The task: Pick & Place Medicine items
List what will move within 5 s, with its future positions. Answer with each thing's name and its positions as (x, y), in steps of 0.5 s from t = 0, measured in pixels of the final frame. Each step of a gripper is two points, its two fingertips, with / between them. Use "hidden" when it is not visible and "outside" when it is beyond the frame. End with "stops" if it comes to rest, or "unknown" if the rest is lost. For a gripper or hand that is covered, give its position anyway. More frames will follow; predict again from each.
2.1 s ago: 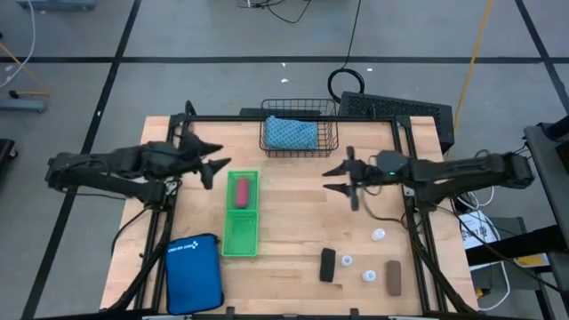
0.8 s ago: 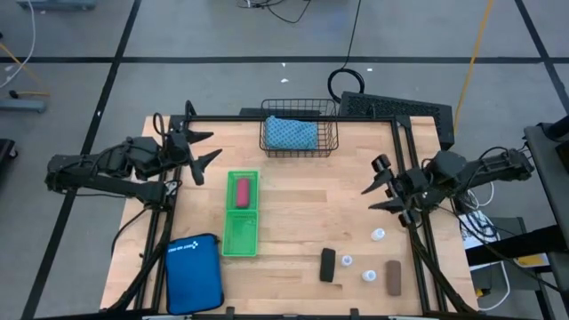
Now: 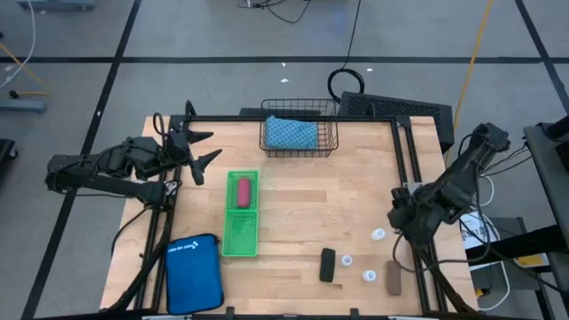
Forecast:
brown bandage roll: (394, 277) (394, 277) (394, 277) (394, 277) (393, 277) (386, 275) (394, 281) (395, 281) (394, 286) (397, 287) (361, 243)
robot's right gripper: (396, 232)/(391, 218) (412, 281)/(402, 271) (407, 280)/(394, 272) (393, 267)/(381, 258) (400, 276)/(387, 269) (377, 258)/(369, 250) (396, 277)/(384, 269) (403, 279)/(392, 272) (402, 281)/(394, 276) (405, 285)/(401, 282) (365, 247)/(363, 243)

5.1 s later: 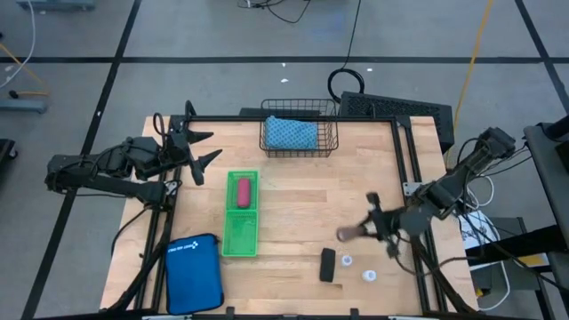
brown bandage roll: (352, 232) (329, 202) (310, 187) (294, 182) (290, 179) (289, 177) (289, 174) stops
robot's left gripper: (215, 133)/(223, 149) (215, 133)/(223, 149) (213, 124)/(220, 138) (244, 140)/(254, 151) (281, 170)/(283, 186) (284, 167)/(286, 182) (288, 174)/(289, 176) (279, 167)/(279, 170) stops
robot's right gripper: (356, 234)/(354, 229) (327, 202)/(327, 197) (312, 184)/(312, 180) (297, 186)/(297, 182) (294, 182)/(294, 178) (292, 183)/(292, 179) (304, 176)/(306, 168) (313, 170)/(316, 159) (302, 178)/(303, 162) (294, 176)/(295, 164) (297, 171)/(297, 169)

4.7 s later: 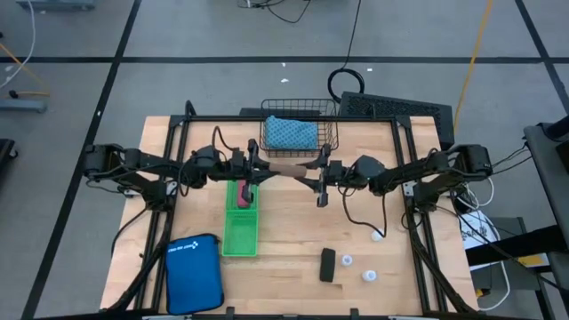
brown bandage roll: (288, 170) (291, 173) (294, 176) (295, 177) (295, 177) (295, 177) (296, 176) (275, 174) hidden hidden hidden
robot's left gripper: (280, 168)/(280, 171) (280, 170)/(279, 177) (259, 155)/(263, 168) (285, 164)/(286, 178) (292, 167)/(292, 181) (300, 173)/(300, 187) (300, 179)/(300, 183) (274, 167)/(275, 170) (256, 179)/(259, 180) (256, 187)/(259, 187) (254, 185)/(256, 185)
robot's right gripper: (294, 175)/(295, 166) (299, 171)/(299, 170) (303, 176)/(303, 175) (303, 178)/(303, 177) (303, 178)/(303, 177) (303, 178)/(303, 177) (303, 179)/(303, 177) (319, 175)/(319, 169) stops

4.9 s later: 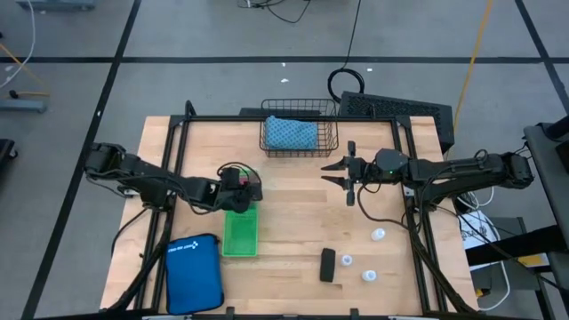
robot's left gripper: (255, 185)/(257, 185) (253, 190)/(255, 189) (250, 191)/(258, 191) (249, 190)/(260, 190) (252, 178)/(262, 182) (236, 163)/(235, 174) (223, 155)/(221, 168) (223, 154)/(221, 169) (223, 153)/(222, 169) (223, 155)/(222, 172) (221, 160)/(221, 175)
robot's right gripper: (321, 175)/(321, 170) (321, 174)/(321, 170) (321, 174)/(321, 170) (321, 175)/(321, 170) (321, 175)/(322, 170) (328, 176)/(328, 171) (350, 174)/(350, 169) (350, 177)/(350, 172) stops

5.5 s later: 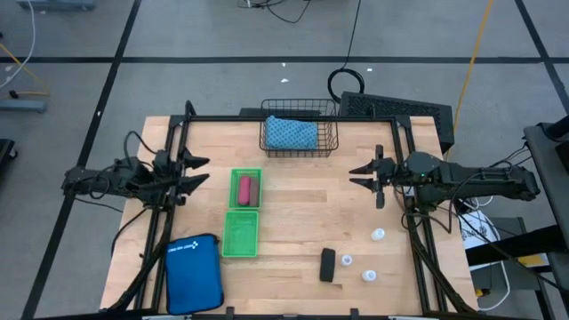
robot's right gripper: (350, 178)/(350, 173) (362, 184)/(361, 180) (363, 187)/(361, 182) (362, 186)/(361, 182) (360, 188)/(358, 184) (363, 188)/(362, 184) (360, 189)/(359, 184) (378, 200)/(374, 195) (345, 263)/(341, 258) (286, 302)/(281, 288) (279, 291)/(276, 269)

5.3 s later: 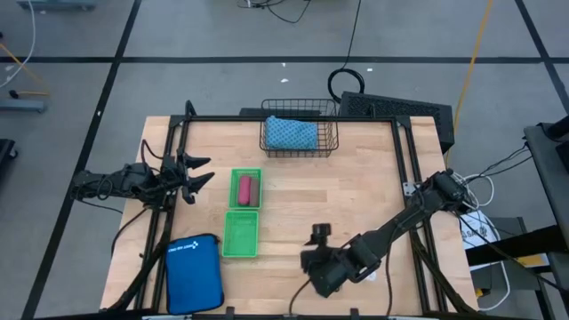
robot's right gripper: (307, 264)/(307, 246) (326, 271)/(325, 256) (322, 246)/(322, 235) (301, 203)/(307, 196) (263, 251)/(262, 241) (287, 314)/(281, 290) (310, 278)/(310, 259) (332, 266)/(326, 252) (326, 251)/(321, 238) (306, 224)/(307, 210) (316, 235)/(313, 220)

